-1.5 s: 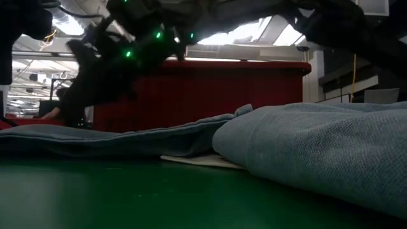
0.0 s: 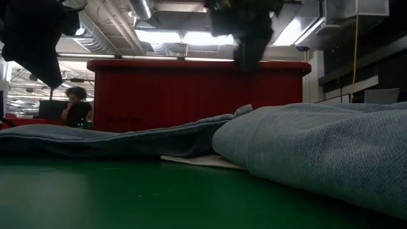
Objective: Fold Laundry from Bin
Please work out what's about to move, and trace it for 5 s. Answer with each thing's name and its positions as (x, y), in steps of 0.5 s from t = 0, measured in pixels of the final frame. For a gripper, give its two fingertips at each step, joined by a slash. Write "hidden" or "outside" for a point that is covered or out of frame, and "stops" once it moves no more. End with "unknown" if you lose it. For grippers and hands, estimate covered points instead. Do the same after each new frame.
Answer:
left gripper: (54, 88)/(61, 83) (54, 88)/(61, 83) (54, 88)/(61, 83) (54, 87)/(62, 83) (55, 87)/(62, 83) (53, 87)/(61, 83) (52, 88)/(59, 83) (45, 88)/(52, 84) (22, 92)/(30, 92) (14, 100)/(23, 95) outside
right gripper: (243, 72)/(252, 72) (244, 98)/(256, 98) (245, 125)/(259, 125) (237, 121)/(250, 121) (229, 118)/(241, 117) (223, 117)/(233, 116) (217, 116)/(225, 116) (214, 116)/(222, 115) (220, 113)/(228, 110) (197, 95)/(191, 86) (184, 91)/(176, 82)

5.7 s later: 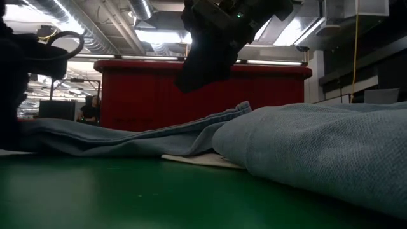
light blue jeans: (265, 144) (266, 142) (266, 141) (269, 142) (271, 142) (271, 142) (272, 143) (273, 144) (273, 145) (269, 145) (260, 144)
left gripper: (8, 149)/(17, 135) (29, 134)/(36, 124) (51, 120)/(56, 113) (62, 117)/(67, 111) (71, 116)/(76, 110) (74, 117)/(82, 110) (76, 123)/(85, 115) (76, 127)/(85, 119) (74, 131)/(82, 123) (49, 134)/(56, 126) (9, 135)/(17, 127)
right gripper: (185, 92)/(176, 83) (185, 93)/(176, 84) (185, 93)/(177, 84) (189, 94)/(179, 87) (194, 97)/(185, 92) (196, 99)/(188, 95) (200, 110)/(193, 107) (210, 130)/(203, 126) (215, 139)/(207, 135) (217, 139)/(209, 135) (221, 140)/(213, 137)

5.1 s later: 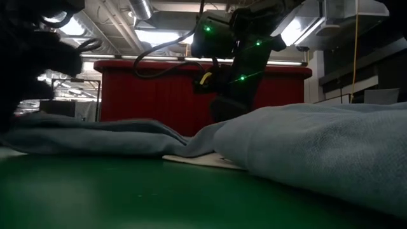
light blue jeans: (259, 144) (262, 145) (265, 145) (268, 146) stops
left gripper: (1, 135)/(9, 128) outside outside (19, 141)/(30, 138) (16, 138)/(27, 136) (41, 129)/(49, 127) (49, 128)/(57, 126) (47, 132)/(55, 130) (38, 131)/(48, 128) (29, 137)/(42, 132) (37, 140)/(45, 131)
right gripper: (221, 141)/(214, 137) (225, 136)/(217, 132) (232, 132)/(224, 128) (243, 136)/(234, 133) (253, 139)/(244, 135) (245, 132)/(237, 129) (245, 131)/(237, 128) (249, 134)/(241, 131) (242, 129)/(235, 126) (235, 127)/(230, 124) (236, 128)/(230, 125)

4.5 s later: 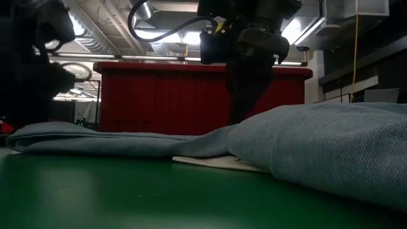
light blue jeans: (269, 145) (269, 145) (269, 145) (266, 143) (257, 138) (256, 143) (250, 139) (263, 137) (268, 136) (278, 142) (280, 149)
left gripper: (29, 137)/(42, 132) (37, 140)/(45, 131) (45, 138)/(51, 131) (45, 123)/(50, 118) (15, 74)/(23, 70) outside (67, 3)/(75, 1) outside (283, 3)/(280, 0) (299, 52)/(296, 47) (294, 87)/(295, 80)
right gripper: (235, 127)/(230, 124) (236, 128)/(230, 125) (238, 127)/(232, 124) (241, 106)/(235, 104) (244, 80)/(239, 78) (245, 70)/(240, 68) (265, 64)/(261, 63) (289, 22)/(284, 20) (294, 17)/(289, 15) stops

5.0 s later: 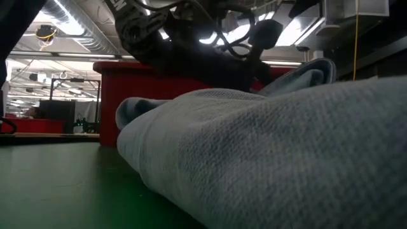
left gripper: (294, 87)/(295, 80) (294, 93)/(298, 66) (309, 49)/(303, 36) (266, 47)/(267, 41) (202, 91)/(165, 89) (189, 96)/(159, 94) (176, 102)/(153, 98) (163, 107)/(148, 103) (156, 100)/(137, 91) (164, 95)/(138, 85) (167, 94)/(139, 84)
right gripper: (294, 18)/(289, 16) (294, 18)/(289, 16) (296, 28)/(291, 25) (294, 38)/(290, 35) (295, 81)/(289, 78) (296, 89)/(289, 86) (297, 96)/(290, 93) (298, 104)/(290, 101) (285, 86)/(278, 83) (289, 89)/(283, 86) (293, 90)/(286, 87)

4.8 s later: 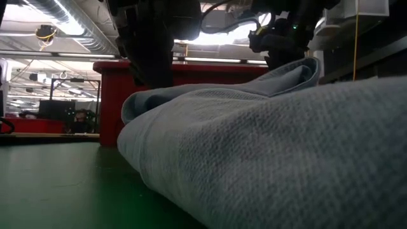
light blue jeans: (279, 148) (279, 149) (280, 151) (285, 153) (286, 154) (286, 154) (286, 153) (287, 153) (288, 152) stops
left gripper: (167, 95)/(139, 85) (168, 94)/(139, 84) (167, 93)/(137, 82) (155, 116)/(138, 109) (163, 99)/(130, 89) (163, 99)/(129, 88) (156, 111)/(134, 103) (149, 123)/(138, 118) (150, 115)/(133, 107) (153, 100)/(126, 86) (157, 85)/(119, 65)
right gripper: (292, 92)/(285, 88) (295, 89)/(288, 85) (304, 92)/(296, 88) (334, 116)/(322, 112) (329, 107)/(316, 104) (321, 99)/(308, 97) (316, 95)/(304, 94) (311, 91)/(299, 91) (300, 80)/(290, 78) (286, 65)/(279, 62) (273, 50)/(268, 47)

